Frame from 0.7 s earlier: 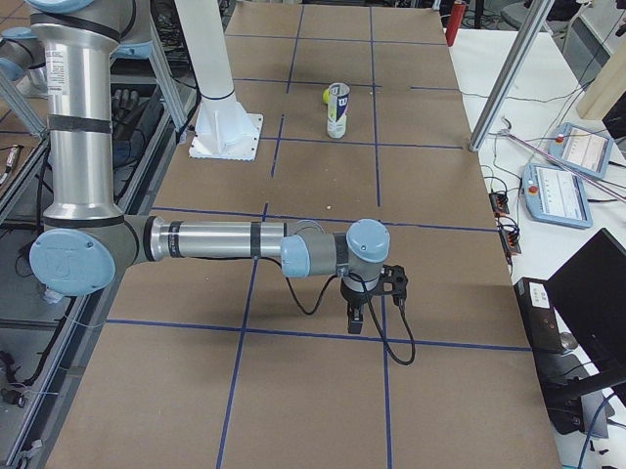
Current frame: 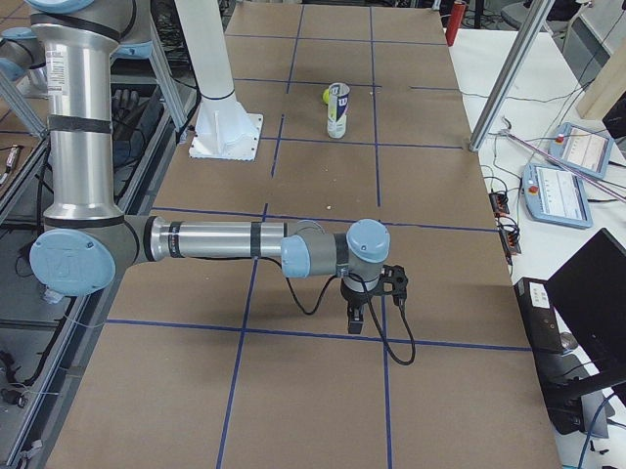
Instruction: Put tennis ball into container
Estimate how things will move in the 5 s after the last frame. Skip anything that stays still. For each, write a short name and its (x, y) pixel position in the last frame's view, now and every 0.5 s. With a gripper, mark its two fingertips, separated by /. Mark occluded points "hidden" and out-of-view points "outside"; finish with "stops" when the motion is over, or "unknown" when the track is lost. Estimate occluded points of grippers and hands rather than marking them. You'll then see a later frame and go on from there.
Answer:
yellow tennis ball: (330, 97) (330, 97) (330, 97) (330, 97) (330, 97) (330, 96) (330, 95) (330, 92) (334, 79) (338, 66) (340, 65)
left gripper: outside outside outside (345, 84)/(345, 79) (338, 93)/(338, 87) (336, 95)/(336, 89) (334, 96)/(334, 91) (333, 94)/(333, 89) (337, 81)/(337, 76) (341, 69)/(341, 63) (344, 68)/(344, 62)

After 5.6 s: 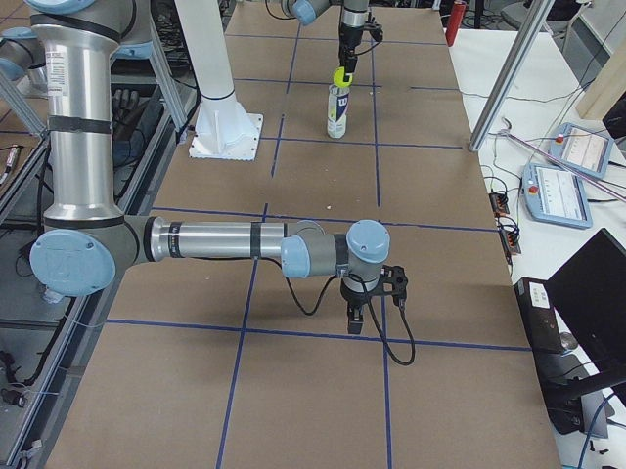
yellow tennis ball: (342, 77) (341, 86) (338, 97) stops
left gripper: (346, 81)/(346, 75) (345, 79)/(345, 72) (343, 67)/(343, 60) (362, 43)/(362, 37) outside outside outside outside outside outside outside

